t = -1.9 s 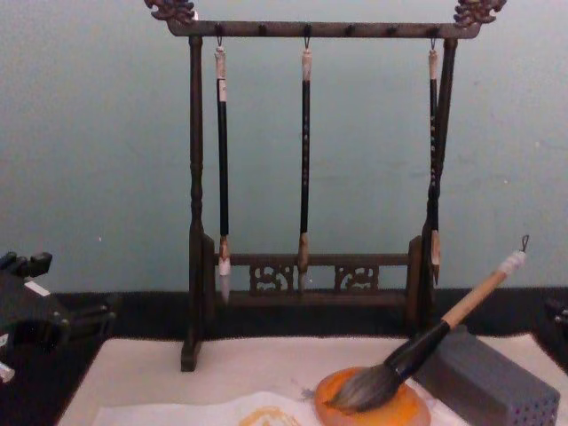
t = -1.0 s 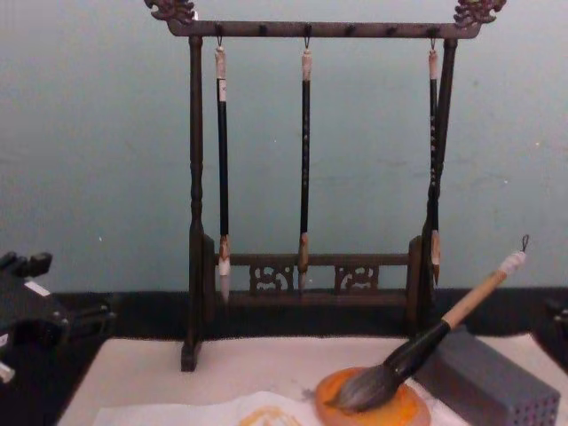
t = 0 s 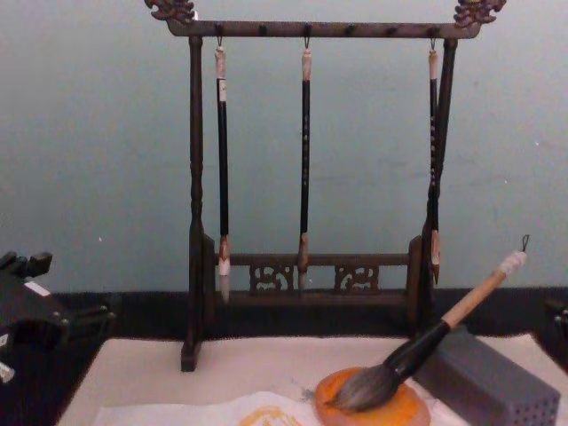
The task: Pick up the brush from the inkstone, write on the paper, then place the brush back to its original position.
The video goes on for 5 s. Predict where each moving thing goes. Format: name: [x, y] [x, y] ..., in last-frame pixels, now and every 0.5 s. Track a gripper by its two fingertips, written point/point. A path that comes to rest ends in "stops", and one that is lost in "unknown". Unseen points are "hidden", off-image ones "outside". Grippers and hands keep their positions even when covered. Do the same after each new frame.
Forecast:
robot's right gripper: [549, 301]/outside [543, 297]/outside [522, 284]/outside [500, 262]/[549, 295] [471, 259]/[515, 298] [464, 259]/[504, 304] [463, 264]/[503, 310] [462, 263]/[502, 308] [466, 268]/[496, 303] [477, 279]/[488, 293] [480, 282]/[487, 291]

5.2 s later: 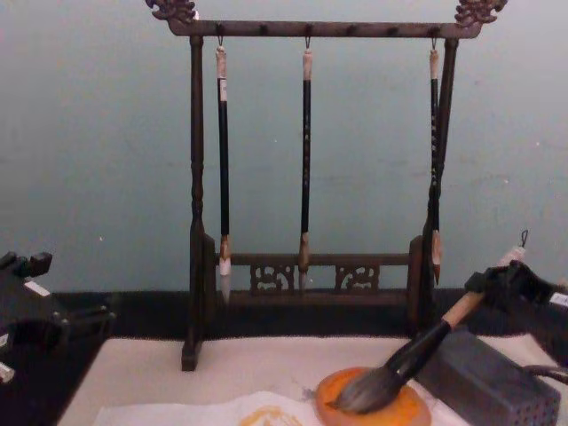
large calligraphy brush: [427, 339] [426, 309] [377, 298] [328, 287] [280, 282] [236, 301] [205, 323] [189, 350] [182, 354] [175, 347] [177, 335]
robot's right gripper: [480, 282]/[487, 291] [477, 241]/[484, 250] [449, 199]/[457, 207] [377, 178]/[387, 183] [300, 179]/[312, 181] [246, 195]/[258, 195] [210, 216]/[223, 214] [188, 245]/[202, 242] [180, 251]/[194, 248] [168, 243]/[181, 239] [165, 238]/[179, 233]

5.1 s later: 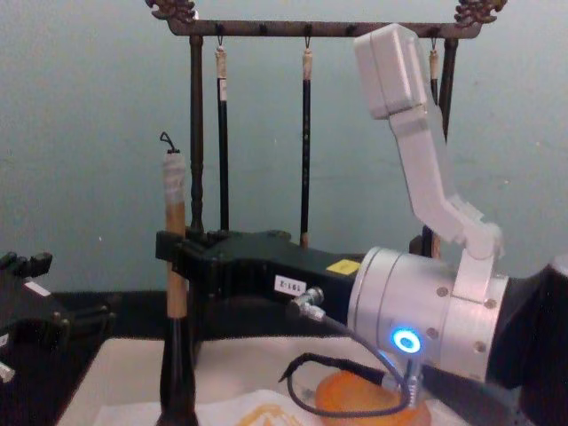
large calligraphy brush: [177, 333] [176, 325] [175, 318] [173, 311] [176, 301] [194, 275] [263, 240] [350, 229] [409, 251] [433, 282] [440, 300]
robot's right gripper: [166, 236]/[179, 232] [162, 222]/[175, 217] [156, 223]/[170, 219] [161, 220]/[174, 215] [162, 217]/[176, 211] [178, 187]/[192, 182] [278, 145]/[291, 144] [373, 139]/[386, 142] [451, 169]/[460, 177] [485, 214]/[492, 223] [491, 237]/[498, 247]

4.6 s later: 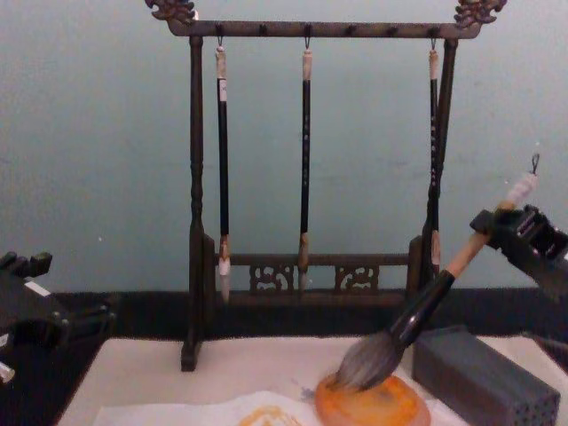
large calligraphy brush: [437, 288] [441, 303] [441, 313] [440, 323] [439, 328] [438, 332] [436, 334] [430, 338] stops
robot's right gripper: [486, 220]/[494, 229] [493, 241]/[500, 251] [496, 257]/[503, 267] [492, 267]/[499, 277] [494, 274]/[500, 285] [493, 281]/[499, 292] [493, 281]/[499, 291] [487, 273]/[503, 299] [480, 261]/[510, 311] [481, 260]/[513, 314] [515, 266]/[547, 325]

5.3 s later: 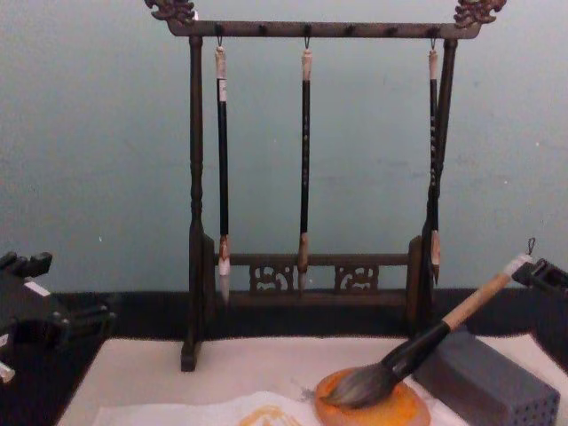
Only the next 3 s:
robot's right gripper: [525, 272]/[565, 327] [493, 292]/[563, 305] [475, 319]/[549, 309] [473, 325]/[547, 312] stops

